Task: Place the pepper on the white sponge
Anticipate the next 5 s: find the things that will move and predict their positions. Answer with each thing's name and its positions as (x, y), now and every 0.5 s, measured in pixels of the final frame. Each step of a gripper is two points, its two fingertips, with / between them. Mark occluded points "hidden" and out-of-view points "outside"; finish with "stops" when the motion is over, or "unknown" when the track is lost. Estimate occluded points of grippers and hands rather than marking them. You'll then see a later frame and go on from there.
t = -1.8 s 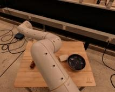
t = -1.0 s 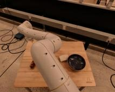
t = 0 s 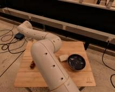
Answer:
dark red pepper: (33, 63) (33, 63) (33, 63) (33, 63) (33, 63) (33, 63) (33, 63) (33, 63) (34, 62) (35, 58) (38, 54)
robot's right gripper: (37, 47)/(32, 42) (37, 47)/(32, 42) (37, 47)/(31, 43) (37, 50)/(30, 46) (36, 54)/(29, 50) (36, 57)/(29, 53) (36, 61)/(29, 57) (36, 64)/(29, 59) (36, 65)/(31, 62) (33, 61)/(33, 61) (38, 54)/(38, 54)

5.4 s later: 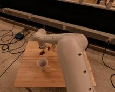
dark red pepper: (45, 51) (51, 53) (56, 54) (61, 55) (61, 55) (62, 55) (64, 56) (64, 55) (63, 54) (63, 49) (62, 46)
robot's right gripper: (45, 52)/(44, 52) (52, 54)/(51, 53) (57, 56)/(57, 55) (61, 56)/(61, 55) (61, 56)/(61, 55) (63, 56)/(63, 56) (64, 58)/(64, 55) (65, 60)/(63, 52) (65, 60)/(63, 52) (65, 59)/(63, 51) (65, 58)/(63, 50)

